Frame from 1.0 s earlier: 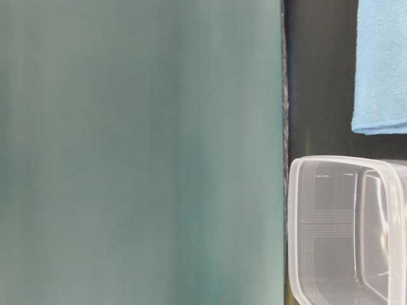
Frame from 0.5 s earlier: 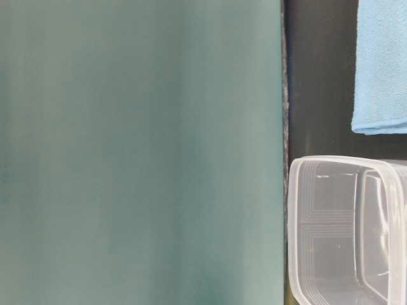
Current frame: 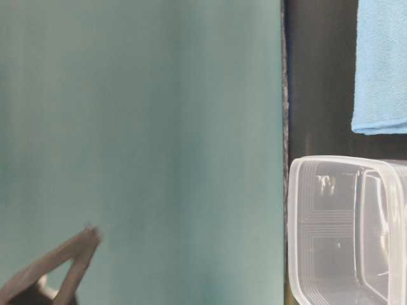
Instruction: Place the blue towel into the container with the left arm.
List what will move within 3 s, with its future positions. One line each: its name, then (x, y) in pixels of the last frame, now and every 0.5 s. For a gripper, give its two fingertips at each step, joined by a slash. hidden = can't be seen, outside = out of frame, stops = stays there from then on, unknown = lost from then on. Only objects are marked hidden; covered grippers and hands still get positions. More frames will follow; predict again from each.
blue towel: (383, 66) (383, 66) (383, 66) (383, 66) (384, 67) (291, 93) (195, 119)
black robot gripper: (99, 236)/(92, 229) (169, 157)/(163, 150) (318, 64)/(315, 56) (406, 50)/(405, 48) outside outside (166, 133)/(162, 129)

